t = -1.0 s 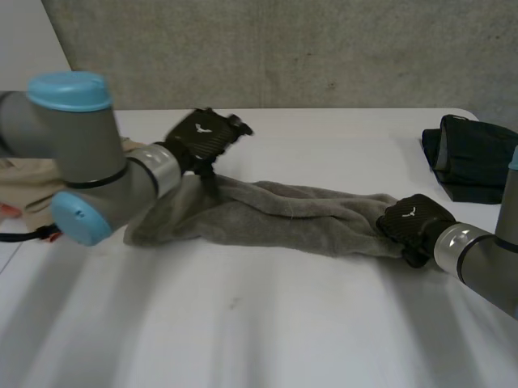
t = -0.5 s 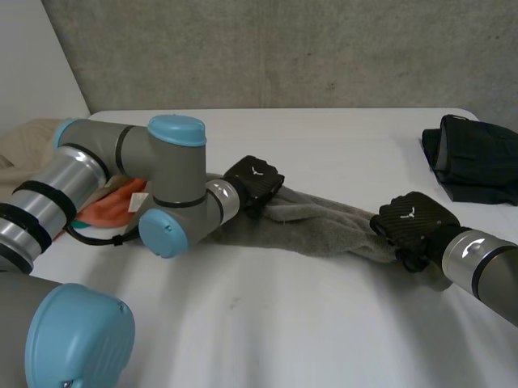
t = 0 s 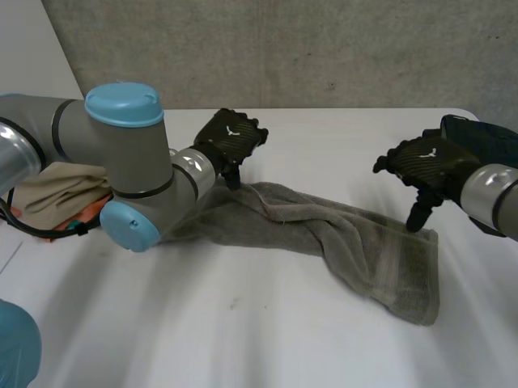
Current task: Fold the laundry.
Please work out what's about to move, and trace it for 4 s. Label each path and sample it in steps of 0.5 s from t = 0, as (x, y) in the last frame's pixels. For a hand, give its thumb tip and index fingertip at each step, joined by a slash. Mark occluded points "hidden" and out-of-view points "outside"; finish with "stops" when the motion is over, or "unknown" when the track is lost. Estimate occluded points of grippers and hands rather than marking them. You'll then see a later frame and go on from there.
gray towel: (295, 233) (294, 231) (289, 215) (284, 130) (285, 70) (290, 175) (291, 202) stops
left robot hand: (234, 188)/(264, 140) (209, 192)/(240, 133) (205, 186)/(230, 138) (210, 182)/(225, 154) outside (163, 231)/(172, 210) (155, 217)/(166, 198) (154, 214)/(163, 196) (143, 208)/(151, 190)
right robot hand: (412, 229)/(376, 171) (360, 218)/(341, 187) (344, 175)/(328, 157) (344, 145)/(329, 127) outside (366, 237)/(349, 214) (386, 237)/(365, 197) (406, 221)/(376, 191) (382, 230)/(359, 217)

